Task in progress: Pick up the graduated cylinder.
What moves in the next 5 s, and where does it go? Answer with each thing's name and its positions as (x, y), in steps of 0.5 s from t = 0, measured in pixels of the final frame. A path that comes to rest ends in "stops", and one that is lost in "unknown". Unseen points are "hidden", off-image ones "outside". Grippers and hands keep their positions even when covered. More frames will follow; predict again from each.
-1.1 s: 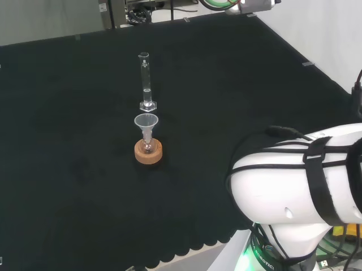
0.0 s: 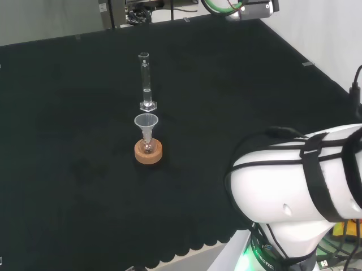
robot's hand: outside outside (183, 5) (178, 31) (165, 45) (159, 61) (162, 69) (156, 72) (149, 73) (145, 74) (143, 78)

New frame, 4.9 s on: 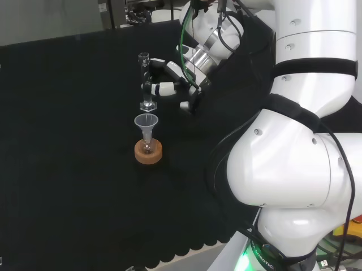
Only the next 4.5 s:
glass graduated cylinder: (146, 83) (146, 83) (146, 83) (146, 83) (146, 83) (146, 83) (146, 83) (150, 80) (153, 78) (157, 75)

